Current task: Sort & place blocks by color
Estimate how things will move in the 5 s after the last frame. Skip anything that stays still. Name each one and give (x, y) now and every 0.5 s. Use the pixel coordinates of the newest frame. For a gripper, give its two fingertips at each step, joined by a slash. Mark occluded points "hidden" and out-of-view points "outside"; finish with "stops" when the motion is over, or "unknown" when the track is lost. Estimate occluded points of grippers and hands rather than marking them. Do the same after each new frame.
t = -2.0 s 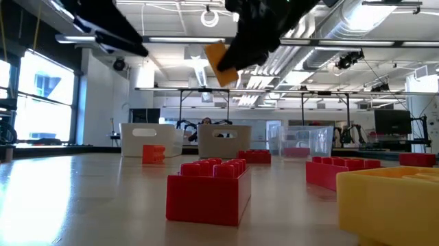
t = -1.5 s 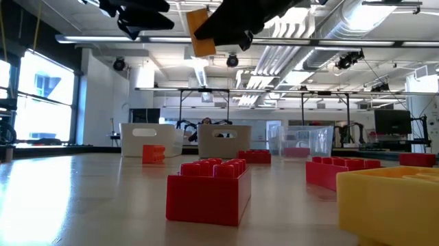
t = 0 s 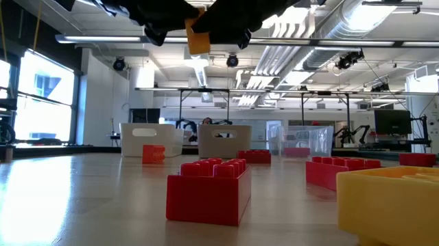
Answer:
yellow block: (198, 31) (185, 75) (170, 100) (159, 111) (152, 131) (152, 139) stops
red block: (254, 156) (254, 156) (254, 156) (254, 156) (254, 156) (254, 156) (254, 156) (252, 156) (250, 157) (250, 144) (253, 111)
robot's left gripper: (200, 24)/(199, 19) (187, 72)/(188, 71) (172, 94)/(174, 94) (162, 105)/(164, 104) (157, 126)/(161, 126) (157, 122)/(164, 121) (162, 87)/(168, 82) (149, 87)/(154, 81) (150, 86)/(154, 80) (149, 87)/(153, 81) (144, 94)/(148, 88)
robot's right gripper: (193, 30)/(195, 40) (212, 71)/(215, 76) (238, 102)/(239, 104) (248, 112)/(250, 112) (254, 135)/(254, 134) (254, 137)/(254, 136) (255, 152)/(255, 149) (256, 155)/(255, 154) (258, 164)/(257, 161) (259, 161)/(258, 159) (259, 115)/(261, 114)

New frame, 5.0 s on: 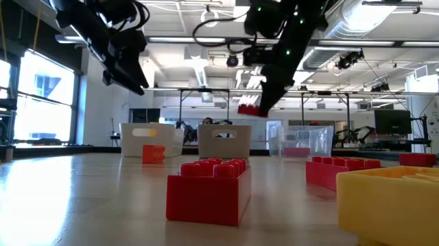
red block: (253, 111) (276, 92) (292, 120) (294, 141) (297, 148) (299, 150) stops
robot's left gripper: (144, 94)/(148, 88) (135, 103)/(138, 95) (127, 97)/(130, 85) (106, 89)/(107, 72) (57, 77)/(52, 51) outside outside outside outside outside outside
robot's right gripper: (259, 115)/(261, 114) (278, 98)/(282, 96) (294, 124)/(299, 122) (294, 131)/(303, 128) (291, 130)/(302, 127) stops

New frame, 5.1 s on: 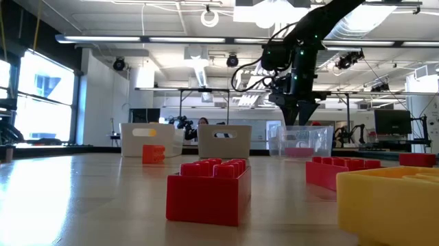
orange block: hidden hidden hidden hidden hidden hidden (117, 97) (175, 74) (195, 72) (210, 93) (220, 111)
robot's left gripper: outside outside outside outside outside outside (134, 96)/(134, 96) (187, 69)/(190, 69) (202, 69)/(205, 69) (217, 93)/(221, 93) (224, 117)/(227, 117)
robot's right gripper: (289, 131)/(300, 128) (289, 131)/(300, 128) (289, 131)/(300, 128) (288, 130)/(299, 128) (289, 130)/(300, 128) (283, 110)/(293, 109) (277, 99)/(284, 102) (297, 99)/(301, 103) (304, 89)/(312, 96) (309, 74)/(319, 88) (332, 77)/(343, 90)

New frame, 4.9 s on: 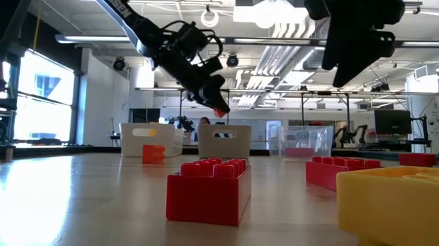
red block: (417, 161) (417, 161) (417, 161) (417, 161) (417, 161) (417, 161) (417, 161) (417, 161) (416, 161) (417, 160) (394, 146)
robot's left gripper: (225, 111)/(228, 112) (218, 126)/(223, 127) (217, 126)/(224, 126) (203, 99)/(209, 97) (190, 78)/(191, 70) (187, 69)/(185, 58) (185, 68)/(183, 58) (185, 69)/(183, 58) (185, 69)/(183, 58) (184, 69)/(182, 59) (174, 78)/(170, 69)
robot's right gripper: (325, 71)/(336, 87) (354, 93)/(366, 97) (397, 104)/(401, 99) (413, 103)/(391, 101) (413, 102)/(381, 101) (432, 127)/(395, 124) (433, 138)/(398, 134) (437, 152)/(401, 145) (434, 168)/(398, 159) (421, 166)/(404, 161) (389, 149)/(381, 144)

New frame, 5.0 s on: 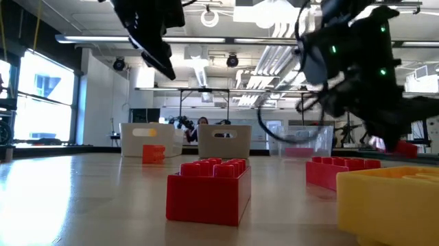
red block: (394, 146) (340, 120) (298, 103) (300, 120) (298, 137) (296, 143) stops
robot's left gripper: (174, 78)/(170, 69) (156, 93)/(148, 83) (140, 88)/(133, 72) (109, 79)/(97, 56) (58, 64)/(42, 30) outside outside outside outside (6, 172)/outside (121, 119)/(122, 116)
robot's right gripper: (389, 149)/(381, 144) (312, 104)/(313, 100) (288, 98)/(292, 95) (290, 117)/(295, 117) (290, 123)/(298, 120) (287, 117)/(295, 115) (274, 99)/(282, 98) (273, 98)/(282, 98) (270, 98)/(278, 99) (270, 95)/(275, 96) (283, 80)/(282, 87)

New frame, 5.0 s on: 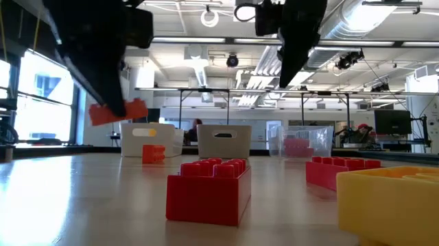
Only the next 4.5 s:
long orange block: (118, 112) (176, 97) (204, 92) (215, 99) (215, 112) hidden hidden hidden hidden hidden
robot's left gripper: (121, 119)/(122, 116) (180, 100)/(184, 98) (209, 87)/(214, 85) (215, 104)/(220, 102) (215, 117)/(221, 114) (213, 119)/(222, 114) (206, 109)/(214, 100) (172, 103)/(181, 98) stops
robot's right gripper: (283, 80)/(282, 87) (294, 52)/(288, 65) (300, 39)/(291, 54) (284, 23)/(275, 41) (303, 48)/(285, 66) (342, 50)/(308, 73) (392, 3)/(332, 44) outside/(365, 74) outside/(377, 158) outside/(385, 222)

